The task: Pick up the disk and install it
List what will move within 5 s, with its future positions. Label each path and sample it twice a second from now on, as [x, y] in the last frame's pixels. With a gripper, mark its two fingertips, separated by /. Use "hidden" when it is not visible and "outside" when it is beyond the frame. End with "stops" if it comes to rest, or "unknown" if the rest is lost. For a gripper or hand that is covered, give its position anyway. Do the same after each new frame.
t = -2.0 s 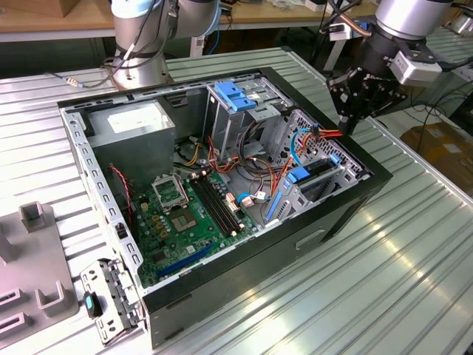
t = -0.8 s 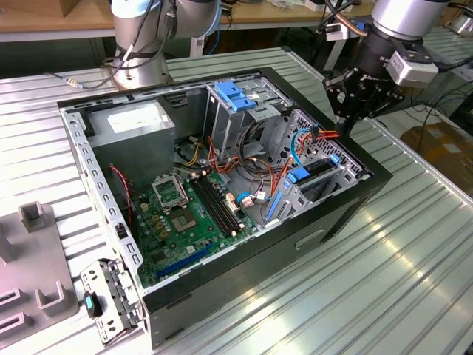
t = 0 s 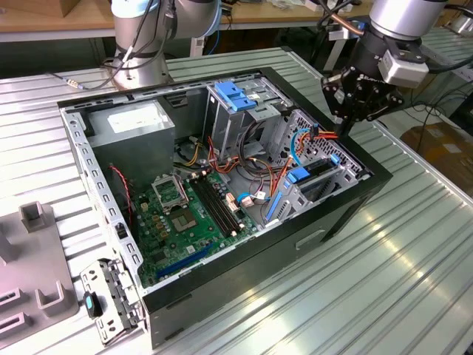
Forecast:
black power connector with coloured wires: [337, 136] [336, 137] [335, 138] [334, 139] [333, 140] [332, 141] [330, 141] [329, 142] [328, 143] stops
gripper: [339, 131]/[343, 132] [339, 132]/[343, 133] [339, 133]/[343, 134] [337, 134]/[340, 135] [336, 135]/[340, 136] [336, 136]/[340, 138] [334, 137]/[338, 139] [333, 138]/[337, 140] [333, 139]/[336, 141] [331, 140]/[335, 142] [330, 141]/[333, 143]

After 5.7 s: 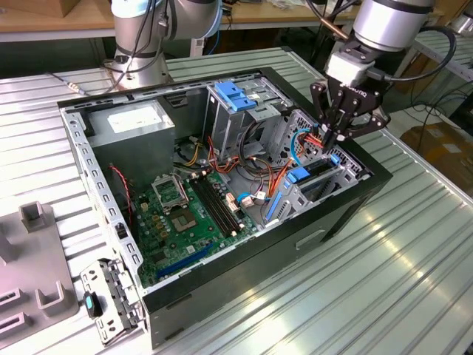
gripper: [328, 143]/[331, 145] [327, 144]/[330, 146] [326, 145]/[329, 147] [326, 147]/[329, 149] [324, 148]/[327, 151] [325, 150]/[328, 153] stops

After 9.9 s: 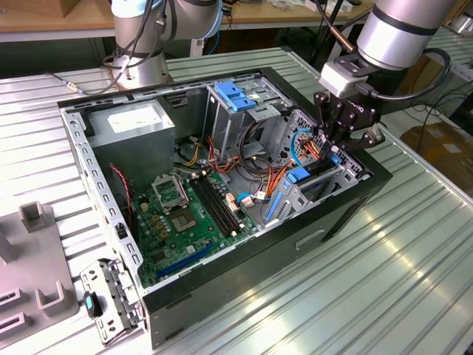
gripper: [327, 154]/[327, 154] [327, 154]/[327, 154] [327, 154]/[327, 154] [327, 154]/[327, 154] [327, 152]/[328, 152] [331, 142]/[331, 142] [330, 137]/[330, 137] [325, 128]/[325, 129] [319, 123]/[320, 123] [318, 120]/[318, 121] [318, 121]/[321, 124]

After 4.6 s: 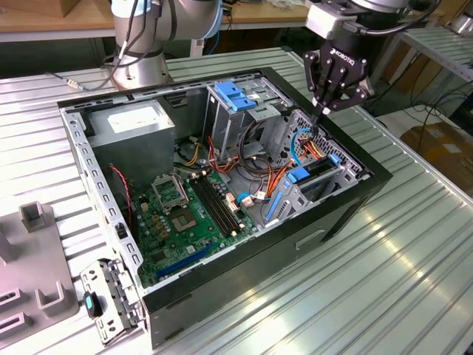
gripper: [318, 121]/[318, 121] [318, 121]/[322, 124] [316, 120]/[323, 126] [315, 121]/[324, 128] [314, 123]/[323, 129] [314, 123]/[323, 129] [317, 126]/[319, 128] [315, 127]/[321, 131] [318, 130]/[319, 130] stops

